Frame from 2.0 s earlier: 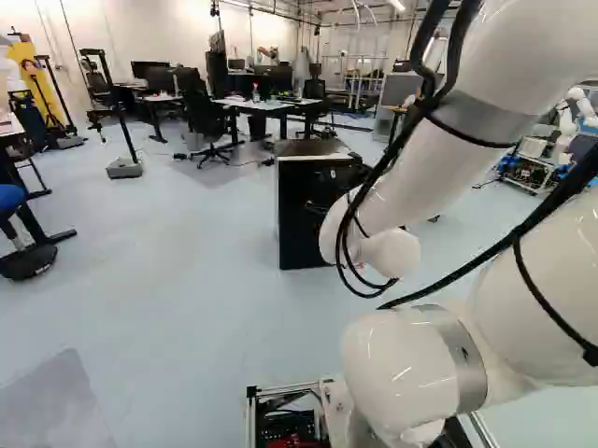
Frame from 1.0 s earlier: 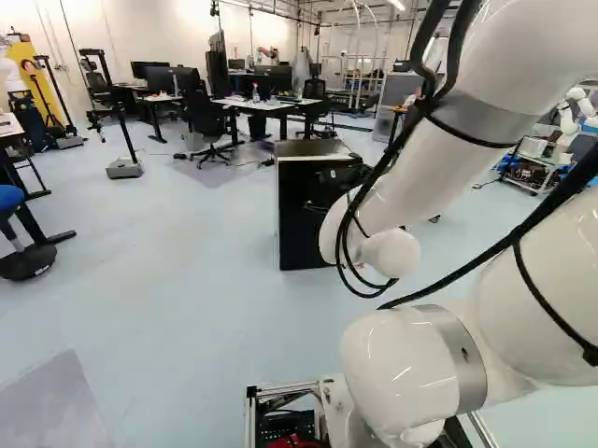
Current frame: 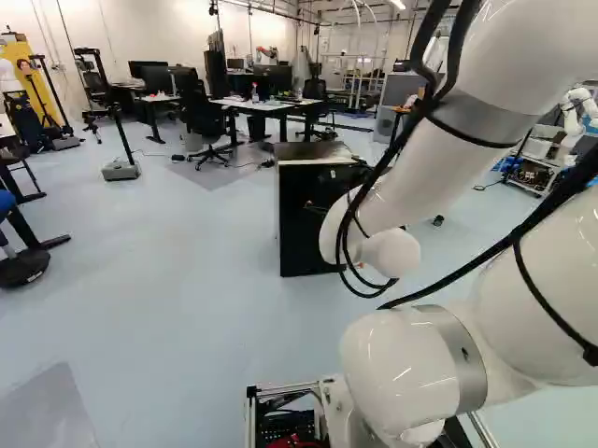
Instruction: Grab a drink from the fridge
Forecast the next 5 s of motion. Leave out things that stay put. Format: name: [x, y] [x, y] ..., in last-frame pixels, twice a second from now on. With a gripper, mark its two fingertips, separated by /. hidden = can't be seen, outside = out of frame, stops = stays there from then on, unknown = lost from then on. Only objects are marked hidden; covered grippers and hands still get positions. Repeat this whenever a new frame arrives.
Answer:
black mini fridge door: [319, 219] [320, 222] [323, 225] [326, 229] [330, 231] [335, 234] [339, 236] [344, 238] stops

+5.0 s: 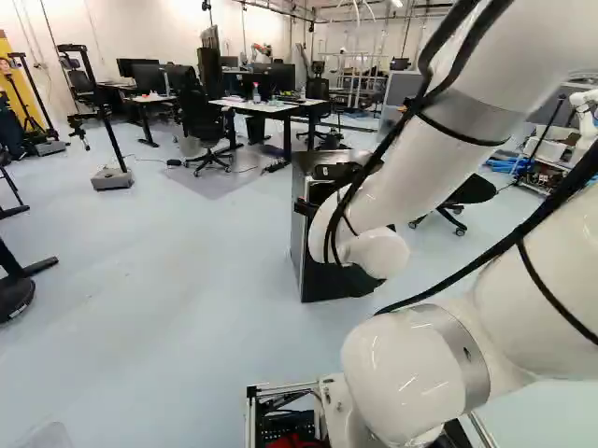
robot's right gripper: [301, 199]/[342, 199] [296, 189]/[337, 191] [295, 189]/[334, 194] [295, 190]/[334, 197] [296, 191]/[335, 199] [297, 194]/[334, 203] [298, 200]/[333, 211] [297, 197]/[330, 210] [295, 192]/[326, 206] [295, 188]/[324, 202] [297, 185]/[325, 200]

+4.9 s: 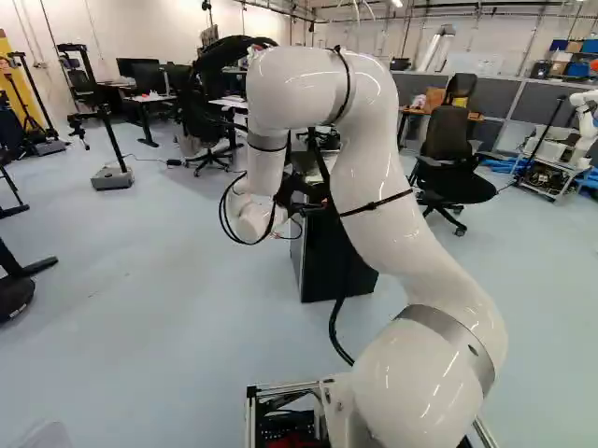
robot's right gripper: [297, 186]/[325, 201] [300, 184]/[328, 200] [303, 187]/[330, 203] [305, 188]/[331, 205] [308, 188]/[334, 205] [310, 189]/[336, 206] [311, 192]/[338, 208] [310, 193]/[338, 209] [310, 191]/[338, 207] [306, 189]/[334, 205] [307, 187]/[334, 203]

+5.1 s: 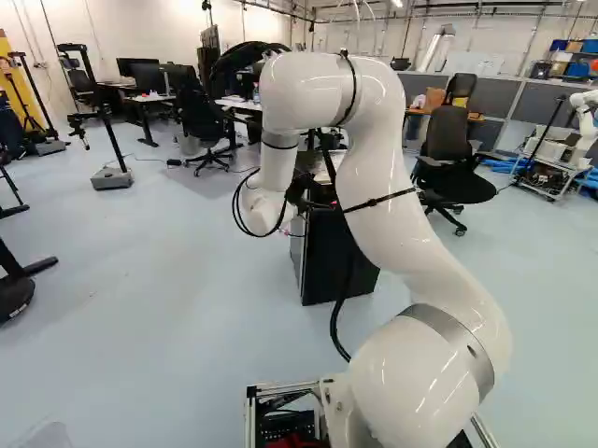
black mini fridge door: [348, 241] [348, 242] [349, 244] [351, 248] [353, 252] [355, 255] [355, 255] [354, 254] [353, 252] [355, 255] [361, 262]
robot's right gripper: [308, 187]/[335, 203] [312, 187]/[339, 203] [315, 191]/[343, 207] [317, 197]/[348, 213] [322, 204]/[355, 219] [319, 207]/[355, 221] [319, 204]/[353, 219] [319, 198]/[351, 215] [327, 199]/[355, 218] [334, 205]/[362, 226] [348, 210]/[376, 233]

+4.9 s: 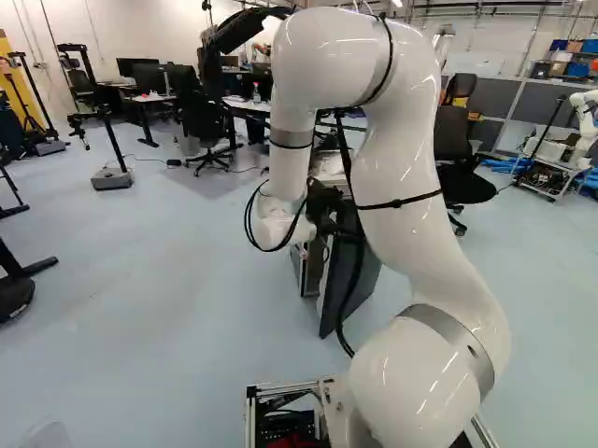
black mini fridge door: [360, 260] [368, 267] [379, 273] [392, 277] [401, 279] [410, 278] [420, 276] [428, 272] [435, 268] [440, 265] [443, 261]
robot's right gripper: [345, 209]/[372, 232] [360, 215]/[388, 241] [378, 227]/[406, 257] [400, 237]/[426, 272] [416, 235]/[434, 272] [430, 236]/[440, 273] [445, 236]/[449, 272] [463, 233]/[461, 269] [478, 231]/[471, 266] [492, 225]/[484, 259] [497, 217]/[492, 251]

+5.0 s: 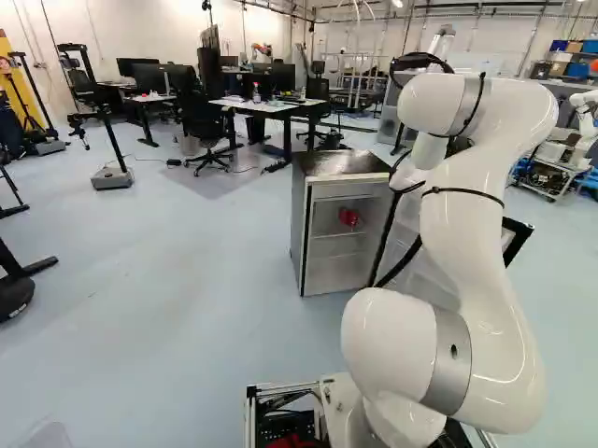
robot's right gripper: [497, 217]/[492, 251] [488, 208]/[492, 242] [471, 198]/[489, 231] [449, 191]/[476, 219] [426, 187]/[461, 210] [404, 190]/[442, 208] [381, 198]/[419, 211] [359, 216]/[395, 222] [348, 231]/[382, 234] [345, 230]/[378, 232] [341, 228]/[373, 229]

